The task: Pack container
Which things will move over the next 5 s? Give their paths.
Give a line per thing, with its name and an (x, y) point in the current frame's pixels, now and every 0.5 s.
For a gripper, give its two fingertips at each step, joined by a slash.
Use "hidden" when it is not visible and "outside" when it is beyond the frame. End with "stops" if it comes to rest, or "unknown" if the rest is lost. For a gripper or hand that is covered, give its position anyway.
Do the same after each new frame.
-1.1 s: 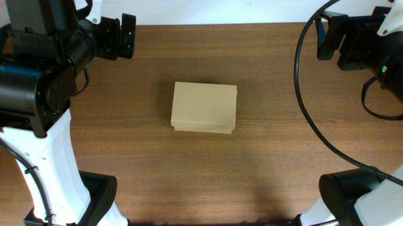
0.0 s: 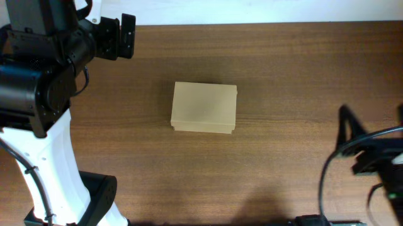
robot's left gripper: (78, 11)/(130, 22) (78, 11)/(130, 22) (78, 11)/(130, 22) (78, 11)/(130, 22) (78, 11)/(130, 22) (78, 11)/(130, 22) (78, 11)/(130, 22) (79, 28)/(131, 39) (75, 68)/(126, 74) (79, 110)/(124, 110) (91, 130)/(130, 129)
robot's right gripper: (343, 104)/(397, 104) (306, 137)/(346, 137) (292, 146)/(327, 147) (287, 152)/(320, 153) (282, 156)/(313, 158) stops

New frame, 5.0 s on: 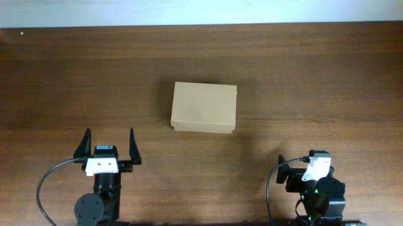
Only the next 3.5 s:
robot's left gripper: (91, 130)/(130, 129) (90, 135)/(129, 133) (99, 139)/(135, 138) stops

